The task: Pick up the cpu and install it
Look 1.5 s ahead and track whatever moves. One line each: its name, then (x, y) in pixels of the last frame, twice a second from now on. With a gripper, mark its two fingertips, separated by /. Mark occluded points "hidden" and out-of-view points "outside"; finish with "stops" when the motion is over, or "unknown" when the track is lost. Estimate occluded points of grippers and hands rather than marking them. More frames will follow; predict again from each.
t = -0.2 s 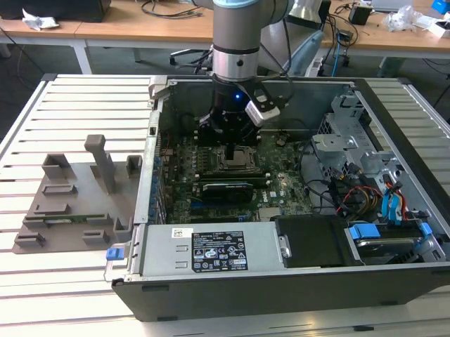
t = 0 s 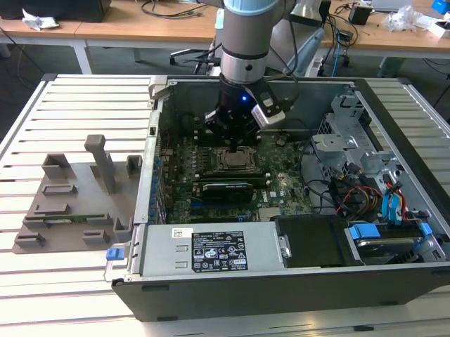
gripper: (230, 151)/(230, 151) (234, 149)/(234, 149) (235, 141)/(235, 141) (236, 135)/(236, 135)

